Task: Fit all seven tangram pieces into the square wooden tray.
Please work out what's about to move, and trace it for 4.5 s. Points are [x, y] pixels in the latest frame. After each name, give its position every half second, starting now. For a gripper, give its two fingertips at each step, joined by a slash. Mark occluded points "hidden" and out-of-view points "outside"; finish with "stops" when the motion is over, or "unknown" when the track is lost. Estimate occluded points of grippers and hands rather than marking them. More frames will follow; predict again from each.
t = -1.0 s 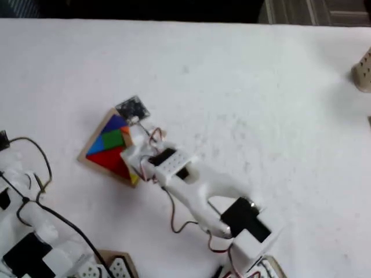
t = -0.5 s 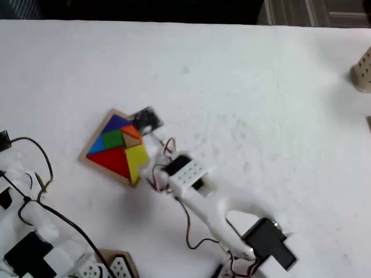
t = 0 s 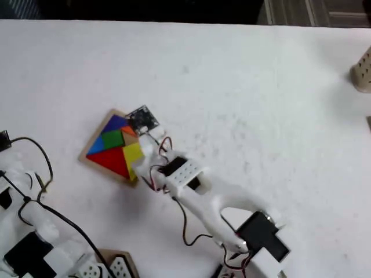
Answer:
left gripper: [17, 174]/[24, 176] [17, 174]/[24, 176] [17, 174]/[24, 176] [19, 173]/[26, 175] [29, 172]/[36, 174] [54, 177]/[63, 176] [70, 180]/[78, 180] [78, 186]/[86, 187] [80, 189]/[88, 190] [80, 189]/[88, 190]
right gripper: [138, 164]/[145, 158] [135, 161]/[142, 154] [132, 157]/[139, 151] [131, 155]/[138, 149] [146, 155]/[152, 149] [194, 149]/[202, 144] [246, 173]/[255, 172] [245, 194]/[254, 194] [253, 198]/[261, 199] [253, 198]/[261, 199]

